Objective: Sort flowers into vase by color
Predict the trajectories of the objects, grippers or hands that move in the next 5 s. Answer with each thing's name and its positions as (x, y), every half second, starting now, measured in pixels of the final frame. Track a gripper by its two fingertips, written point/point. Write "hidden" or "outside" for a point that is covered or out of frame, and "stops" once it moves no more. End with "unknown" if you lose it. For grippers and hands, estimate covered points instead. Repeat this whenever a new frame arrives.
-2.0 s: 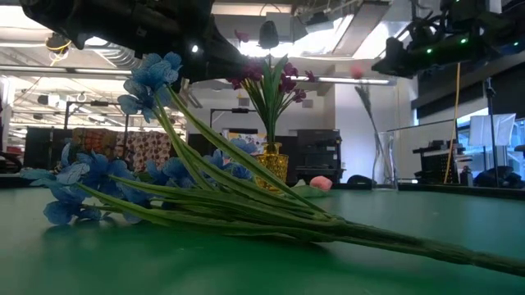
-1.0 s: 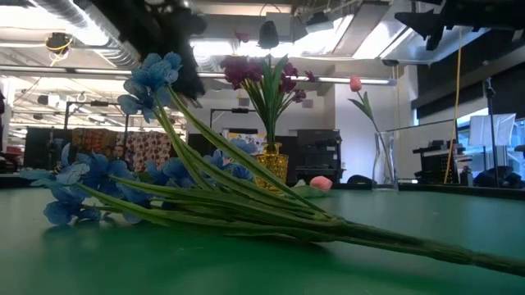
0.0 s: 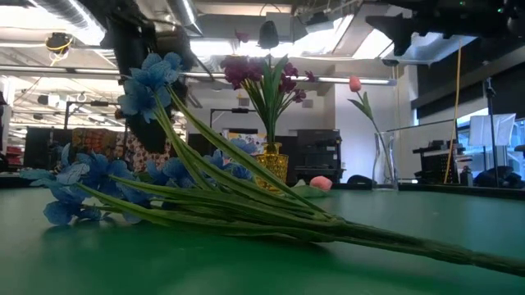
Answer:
robot's left gripper: (154, 152)/(162, 152) (135, 170)/(144, 173) (133, 180)/(140, 183) (137, 180)/(138, 180) (140, 166)/(141, 166) (154, 107)/(154, 107) (183, 25)/(183, 25) outside outside outside outside
robot's right gripper: outside/(366, 18) outside/(363, 3) outside outside outside outside outside/(353, 8) outside outside outside outside

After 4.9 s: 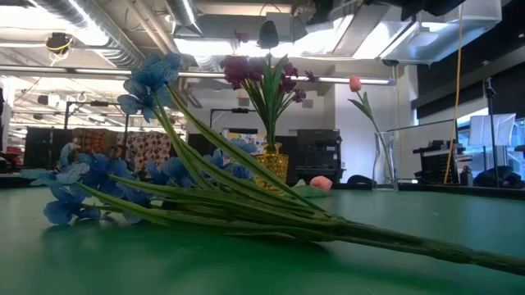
blue flower bunch: hidden hidden hidden hidden (355, 12) (366, 14) (381, 20) (386, 41) (379, 67) (375, 80) (371, 107)
robot's left gripper: outside outside outside outside outside outside outside (214, 6)/outside (214, 17)/(216, 9) (212, 24)/(215, 16) (212, 25)/(215, 17)
robot's right gripper: outside outside outside outside outside (367, 15)/(367, 15) (378, 51)/(379, 52) (381, 79)/(381, 79) (376, 104)/(377, 104) (374, 110)/(376, 111) (376, 114)/(386, 120)

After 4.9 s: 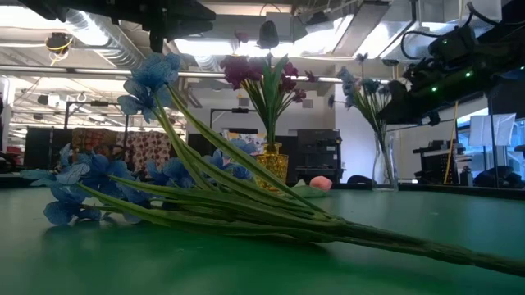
robot's left gripper: (212, 24)/(215, 16) (212, 25)/(214, 16) (207, 24)/(208, 13) (210, 48)/(211, 37) (216, 52)/(216, 40) (252, 82)/(256, 73) (259, 141)/(265, 136) (260, 150)/(267, 146) (266, 145)/(273, 139) (281, 164)/(292, 158) (273, 186)/(287, 187)
robot's right gripper: (375, 116)/(384, 121) (387, 93)/(395, 102) (405, 46)/(406, 62) (431, 1)/(423, 22) outside/(431, 1) outside/(421, 12) outside/(412, 18) (401, 11)/(397, 29) (369, 26)/(368, 42) (359, 19)/(359, 35) (359, 23)/(359, 38)

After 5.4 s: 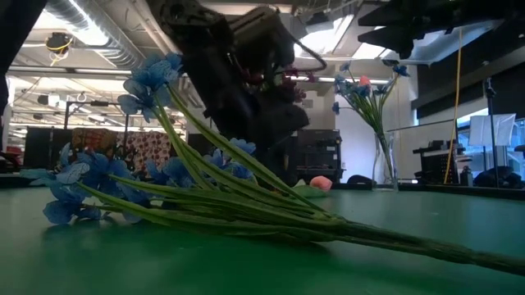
pink tulip: (302, 188) (309, 187) (320, 147) (324, 70) hidden hidden hidden hidden (292, 26) (293, 24) (299, 18)
robot's left gripper: (272, 191)/(287, 192) (270, 202)/(277, 203) (287, 160)/(287, 160) (288, 27)/(288, 27) outside outside outside outside outside stops
robot's right gripper: (359, 23)/(359, 39) (359, 26)/(359, 41) (362, 21)/(361, 37) outside outside outside outside outside outside outside outside

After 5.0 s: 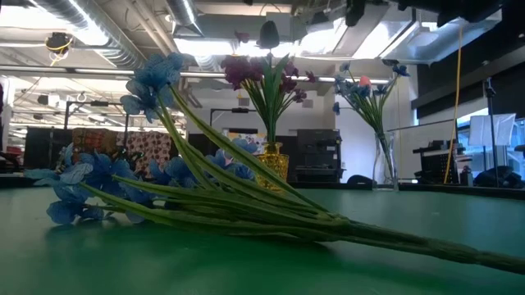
pink tulip: (299, 18) hidden hidden hidden (416, 31) (394, 46) (377, 64) (371, 90) (368, 102) stops
robot's left gripper: outside outside outside outside outside outside outside outside outside outside (255, 31)/(254, 16)
robot's right gripper: outside outside (390, 11)/(390, 12) outside (409, 6)/(410, 6) (388, 41)/(389, 41) (372, 68)/(372, 68) (375, 69)/(384, 74) (390, 34)/(400, 45) outside outside

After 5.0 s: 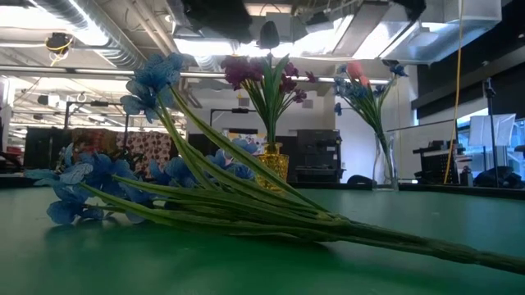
large blue flower bunch: (208, 187) (208, 187) (208, 189) (218, 190) (229, 191) (249, 141) (274, 59) (291, 19) (303, 13) (332, 22) (366, 34)
robot's left gripper: (252, 37)/(250, 22) (222, 30)/(211, 8) (214, 102)/(198, 93) (200, 123)/(178, 117) (202, 158)/(186, 168) (228, 108)/(228, 108) (269, 3)/(269, 3) outside outside outside outside
robot's right gripper: outside outside/(358, 12) (377, 21)/(353, 56) (376, 28)/(352, 61) (373, 29)/(350, 61) (369, 31)/(349, 62) (336, 53)/(323, 85) (318, 23)/(311, 61) (297, 3)/(297, 42) (304, 23)/(303, 43) (323, 5)/(322, 11)

